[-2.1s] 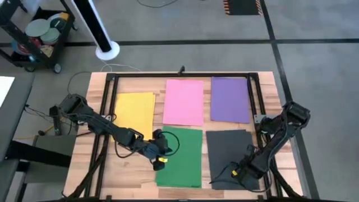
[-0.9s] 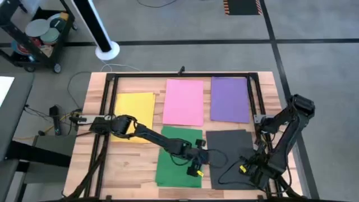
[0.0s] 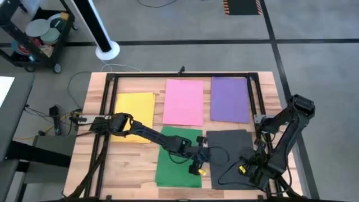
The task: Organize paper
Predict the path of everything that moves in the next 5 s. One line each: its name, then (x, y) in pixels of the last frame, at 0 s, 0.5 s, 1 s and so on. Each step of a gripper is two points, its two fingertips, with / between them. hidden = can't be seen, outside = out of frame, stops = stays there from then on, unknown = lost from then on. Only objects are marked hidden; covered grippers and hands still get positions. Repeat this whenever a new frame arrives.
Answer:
left gripper: (209, 157)/(209, 155) (210, 155)/(210, 153) (208, 156)/(208, 154) (196, 154)/(196, 152) (186, 152)/(186, 151) (186, 151)/(186, 150) (185, 152)/(185, 150) (181, 153)/(181, 152) (164, 158)/(164, 156) (155, 160)/(156, 159) (153, 161)/(154, 160)
right gripper: (255, 158)/(256, 159) (254, 158)/(255, 159) (250, 159)/(251, 160) (226, 155)/(226, 156) (208, 152)/(208, 154) (213, 154)/(213, 156) (212, 158)/(212, 159) (212, 161)/(212, 163) (210, 163)/(210, 164) (207, 163)/(207, 165) (204, 163)/(204, 165)

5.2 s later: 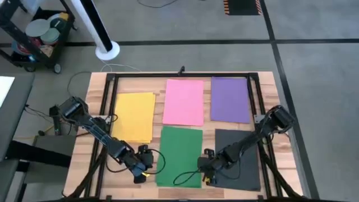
left gripper: (153, 162)/(153, 160) (154, 163)/(154, 161) (155, 163)/(156, 162) (156, 164)/(157, 163) (156, 165)/(157, 163) (157, 165)/(157, 163) (158, 165)/(158, 163) (158, 165)/(158, 163) (158, 164)/(158, 163) (158, 131)/(158, 130) (145, 120)/(145, 119)
right gripper: (203, 163)/(203, 165) (202, 163)/(202, 165) (201, 163)/(202, 165) (201, 163)/(201, 165) (201, 163)/(201, 165) (201, 164)/(202, 166) (202, 164)/(203, 166) (204, 162)/(205, 164) (207, 160)/(208, 162) (211, 143)/(212, 144) (222, 125)/(222, 126)

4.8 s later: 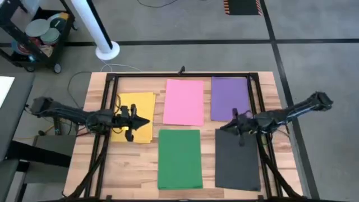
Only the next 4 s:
left gripper: (150, 122)/(150, 121) (139, 117)/(139, 116) (141, 114)/(141, 113) (140, 107)/(140, 105) stops
right gripper: (219, 128)/(219, 129) (227, 121)/(227, 122) (225, 119)/(225, 120) (224, 107)/(224, 108) stops

